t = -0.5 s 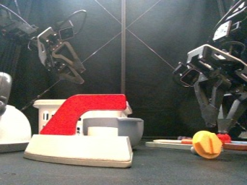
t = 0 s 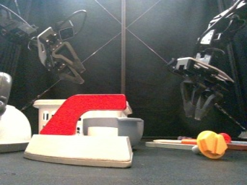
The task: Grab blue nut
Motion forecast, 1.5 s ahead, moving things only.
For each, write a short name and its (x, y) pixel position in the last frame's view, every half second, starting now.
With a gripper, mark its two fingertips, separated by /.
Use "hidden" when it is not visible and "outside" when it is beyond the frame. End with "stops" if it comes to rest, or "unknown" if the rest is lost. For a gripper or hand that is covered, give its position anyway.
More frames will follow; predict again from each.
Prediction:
yellow-headed toy bolt: (210, 145) (217, 145) (215, 145) (212, 145)
red-headed toy bolt: hidden (240, 144) (229, 145) (242, 144)
robot's right gripper: (182, 110)/(197, 115) (189, 123)/(204, 124) (195, 134)/(209, 133) (198, 140)/(212, 139)

